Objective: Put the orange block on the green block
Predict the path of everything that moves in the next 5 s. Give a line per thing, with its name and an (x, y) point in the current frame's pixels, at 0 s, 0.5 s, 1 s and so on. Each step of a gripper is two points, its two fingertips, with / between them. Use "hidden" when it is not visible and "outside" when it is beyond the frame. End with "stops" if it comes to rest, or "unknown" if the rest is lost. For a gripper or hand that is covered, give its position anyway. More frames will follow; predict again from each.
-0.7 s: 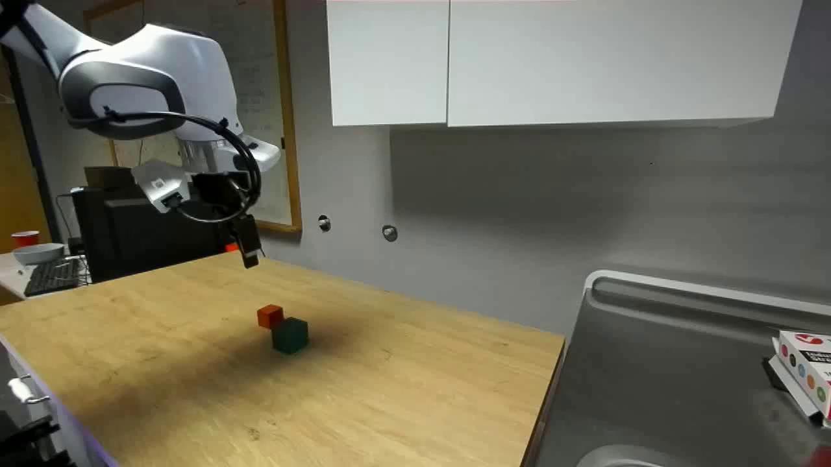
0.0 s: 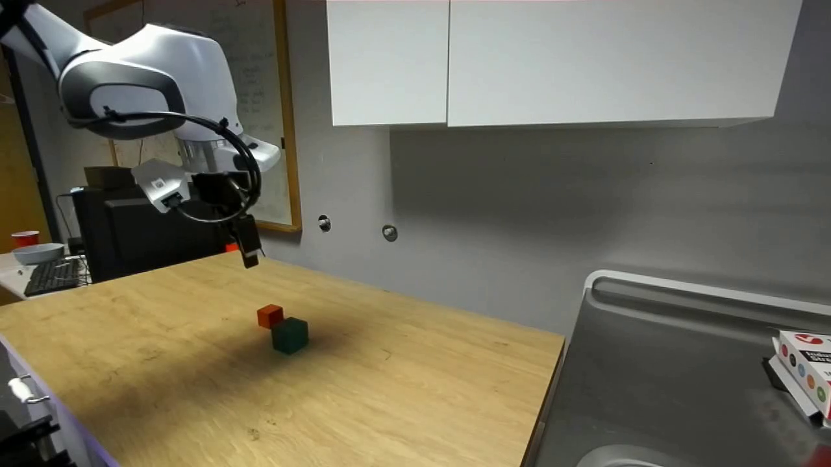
orange block: (270, 317) (270, 317) (270, 317) (270, 317) (270, 317) (271, 317) (275, 315) (280, 309) (290, 301) (293, 303) (291, 311)
gripper: (250, 267)/(232, 245) (254, 271)/(236, 250) (269, 270)/(250, 255) (285, 287)/(264, 275) (287, 308)/(266, 295) (282, 330)/(264, 318) (280, 328)/(270, 322) (285, 322)/(276, 315) (295, 311)/(287, 303) (297, 313)/(290, 303) (291, 326)/(286, 315)

